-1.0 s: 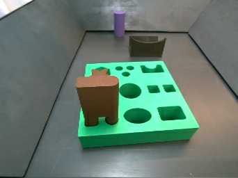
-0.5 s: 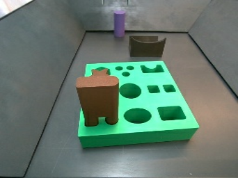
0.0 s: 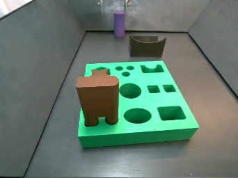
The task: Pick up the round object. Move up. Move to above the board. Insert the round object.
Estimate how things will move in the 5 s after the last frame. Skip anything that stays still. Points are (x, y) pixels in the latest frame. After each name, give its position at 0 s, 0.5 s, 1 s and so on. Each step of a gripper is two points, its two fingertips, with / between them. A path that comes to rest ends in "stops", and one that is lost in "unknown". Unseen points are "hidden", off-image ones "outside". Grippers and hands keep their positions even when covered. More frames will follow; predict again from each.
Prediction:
purple cylinder: (119, 24) (120, 24) (120, 24) (121, 24) (122, 24) (122, 20) (122, 12) (120, 5) (120, 0) stops
gripper: (125, 13)/(105, 13) (127, 14)/(108, 15) (131, 19)/(113, 20) (126, 20)/(118, 20) (127, 21)/(118, 21) (127, 18)/(119, 18) (127, 7)/(119, 8) outside outside outside outside

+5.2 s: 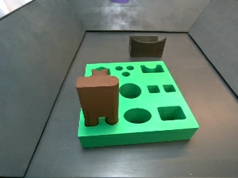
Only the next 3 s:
purple cylinder: (119, 0) (117, 0) (116, 0) (124, 4) (131, 29) (136, 51) (133, 67)
gripper: outside outside outside outside (143, 20)/(121, 20) (148, 46)/(129, 46) (143, 61)/(125, 61)

